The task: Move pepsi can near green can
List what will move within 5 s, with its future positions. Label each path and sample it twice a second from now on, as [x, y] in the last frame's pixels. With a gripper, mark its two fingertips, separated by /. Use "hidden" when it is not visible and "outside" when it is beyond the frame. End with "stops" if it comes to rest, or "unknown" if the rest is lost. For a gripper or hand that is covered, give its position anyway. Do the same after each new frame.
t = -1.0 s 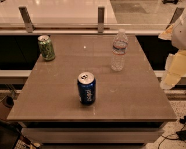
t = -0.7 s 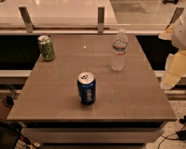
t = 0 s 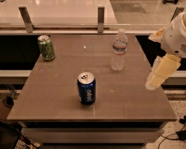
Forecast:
robot gripper: [148, 87]/[149, 38] [133, 89]/[136, 41] [117, 90]/[123, 45] [103, 94]/[112, 49] [92, 100]/[102, 54] [85, 107]/[96, 59] [81, 110]/[90, 61] [76, 101]/[84, 67] [75, 94]/[79, 72] [74, 91]/[79, 71] [74, 89]/[78, 69]

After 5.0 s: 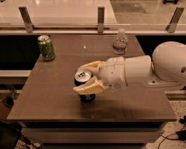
blue pepsi can: [85, 86] [88, 71] [84, 62] [79, 55] [76, 48] [73, 46] [69, 46] [65, 46] [62, 48] stops
robot gripper: [74, 89]/[78, 69] [77, 72]/[83, 54] [72, 59]/[80, 45] [66, 50]/[76, 39] [65, 43]/[76, 33] [61, 41]/[72, 32] [57, 41]/[68, 32] [53, 42]/[64, 33] [51, 44]/[62, 34] stops

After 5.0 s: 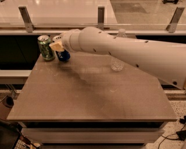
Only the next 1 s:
robot gripper: [50, 45]/[61, 35] [48, 46]/[64, 32] [43, 53]/[70, 26]

